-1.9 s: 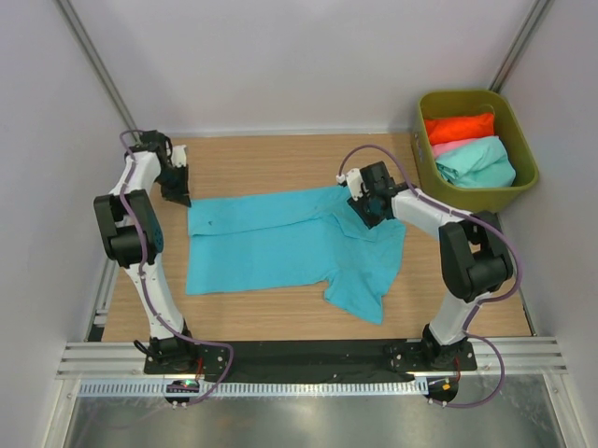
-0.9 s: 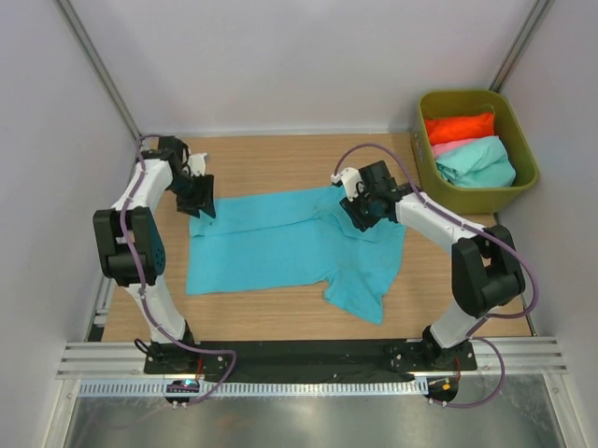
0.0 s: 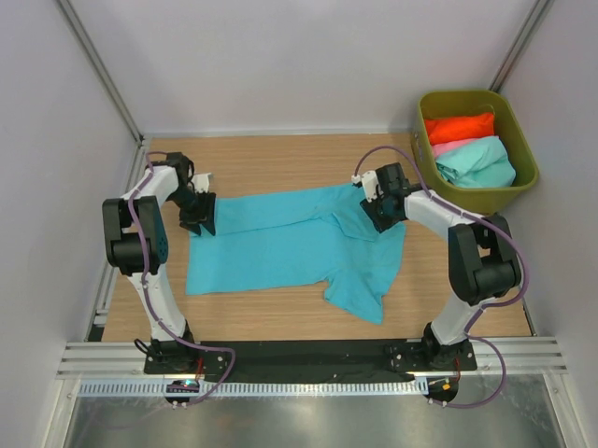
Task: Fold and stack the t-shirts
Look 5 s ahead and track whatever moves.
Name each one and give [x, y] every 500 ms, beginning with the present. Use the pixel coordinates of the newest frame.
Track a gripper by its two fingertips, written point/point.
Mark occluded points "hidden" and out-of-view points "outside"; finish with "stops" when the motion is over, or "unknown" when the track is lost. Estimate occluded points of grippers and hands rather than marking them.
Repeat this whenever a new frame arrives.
robot's right gripper: [376, 229]/[383, 224] [370, 242]/[375, 239] [374, 240]/[374, 240] [382, 236]/[382, 236] [387, 238]/[391, 235] [361, 222]/[367, 215] [339, 230]/[343, 226] [336, 232]/[339, 228] [338, 233]/[341, 229] [340, 229]/[343, 225] [343, 225]/[343, 225]

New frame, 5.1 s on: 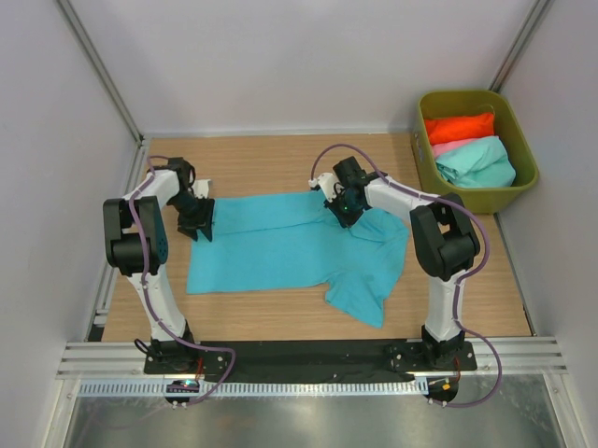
turquoise t-shirt: [307, 245] [307, 245] [307, 245] [307, 245] [307, 245] [305, 242] [303, 228] [306, 218] stops
robot's left gripper: [199, 239]/[211, 239] [199, 239]/[211, 239] [197, 239]/[212, 238] [192, 205]/[212, 205] [198, 217]/[217, 216] [195, 211]/[213, 210] [197, 190]/[216, 191] [203, 179]/[224, 182] [188, 134]/[222, 139] [205, 216]/[234, 218] [195, 242]/[222, 248]
robot's right gripper: [343, 225]/[343, 225] [338, 231]/[338, 231] [333, 240]/[336, 236] [342, 187]/[349, 182] [370, 190]/[378, 188] [373, 188]/[380, 186] [376, 182]/[385, 179] [378, 172]/[388, 168] [381, 151]/[400, 142] [360, 283]/[367, 266] [358, 294]/[359, 277]

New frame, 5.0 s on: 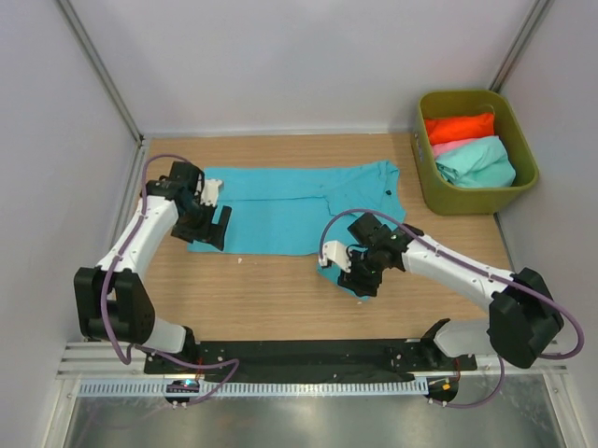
turquoise t-shirt: [306, 217] [306, 217] [306, 217] [306, 217] [306, 217] [306, 217] [306, 216] [306, 216] [305, 210] [304, 200] [303, 195]
robot's left gripper: [195, 242]/[222, 248] [195, 236]/[220, 244] [194, 238]/[218, 245] [187, 241]/[212, 247] [182, 257]/[199, 255] [184, 254]/[197, 252] [188, 252]/[195, 251] [193, 250]/[193, 250] [187, 229]/[187, 229] [191, 201]/[191, 201] [193, 180]/[193, 180]
robot's right gripper: [358, 294]/[359, 277] [366, 301]/[365, 284] [364, 303]/[363, 286] [363, 292]/[363, 291] [365, 288]/[365, 288] [364, 286]/[364, 286] [365, 287]/[365, 287] [370, 282]/[370, 282] [373, 243]/[373, 243] [369, 184]/[369, 184] [373, 159]/[373, 159]

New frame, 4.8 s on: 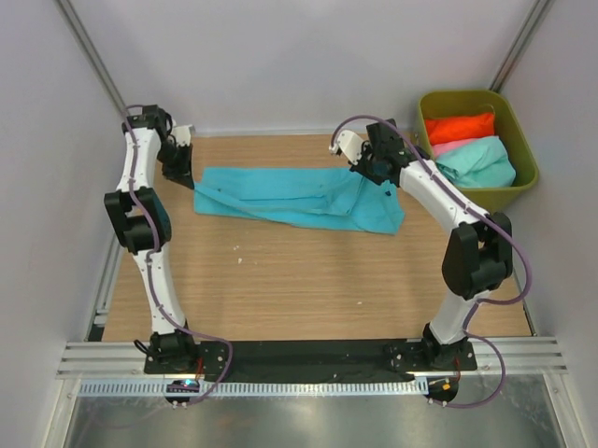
robot's left gripper: [193, 187]/[193, 187] [195, 183]/[196, 183] [188, 176]/[202, 176] [193, 180]/[208, 179] [210, 200]/[224, 198] [211, 202]/[224, 201] [210, 226]/[224, 226] [217, 227]/[233, 233] [209, 214]/[222, 225] [211, 226]/[220, 236] [213, 239]/[215, 241]
robot's right gripper: [371, 173]/[371, 173] [372, 154]/[372, 154] [372, 154]/[376, 150] [370, 154]/[383, 143] [358, 203]/[370, 196] [359, 201]/[372, 196] [350, 176]/[364, 170] [352, 153]/[370, 148] [357, 167]/[375, 172] [359, 176]/[376, 183] [365, 182]/[382, 189]

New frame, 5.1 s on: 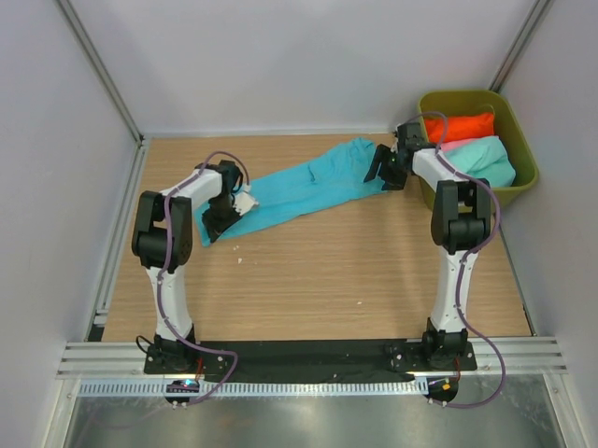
turquoise t-shirt: [301, 189] [297, 198] [294, 210] [300, 218] [304, 223] [305, 225] [305, 227] [305, 227] [305, 227] [305, 227] [308, 204]
robot's left gripper: [213, 240]/[214, 241] [232, 267]/[232, 267] [274, 288]/[274, 288] [302, 306]/[302, 306] [318, 307]/[318, 307] [329, 289]/[333, 319] [285, 232]/[311, 250] [259, 306]/[285, 297] [261, 316]/[282, 303] [274, 303]/[276, 302] [287, 265]/[287, 264]
robot's right gripper: [365, 181]/[382, 188] [362, 173]/[377, 178] [344, 159]/[359, 163] [330, 153]/[344, 156] [323, 150]/[337, 153] [331, 150]/[349, 153] [347, 196]/[362, 206] [321, 286]/[336, 298] [316, 302]/[329, 312] [320, 305]/[322, 307] [330, 263]/[330, 263]

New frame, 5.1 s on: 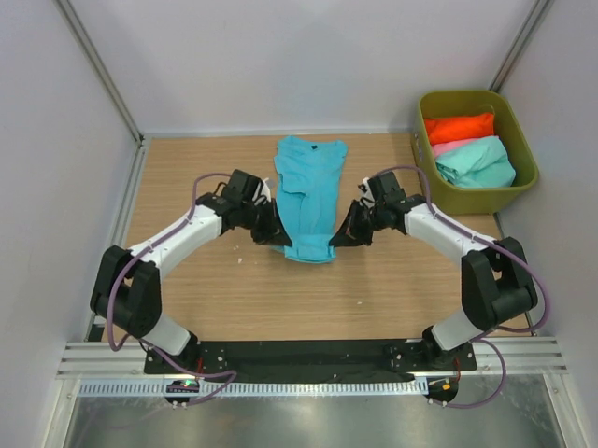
robot's left gripper: [290, 243]/[290, 243] [288, 199]/[288, 199] [287, 183]/[288, 183] [267, 200]/[285, 191] [261, 236]/[278, 226] [267, 234]/[282, 223] [272, 232]/[282, 225] [286, 234]/[288, 233] [294, 225]/[294, 225] [287, 221]/[287, 221] [279, 190]/[279, 189]
robot's right gripper: [331, 245]/[331, 245] [336, 205]/[336, 205] [334, 194]/[334, 194] [343, 198]/[354, 209] [331, 235]/[342, 246] [323, 234]/[334, 244] [324, 237]/[330, 242] [336, 234]/[336, 234] [345, 220]/[345, 220] [347, 216]/[347, 216] [336, 187]/[336, 187]

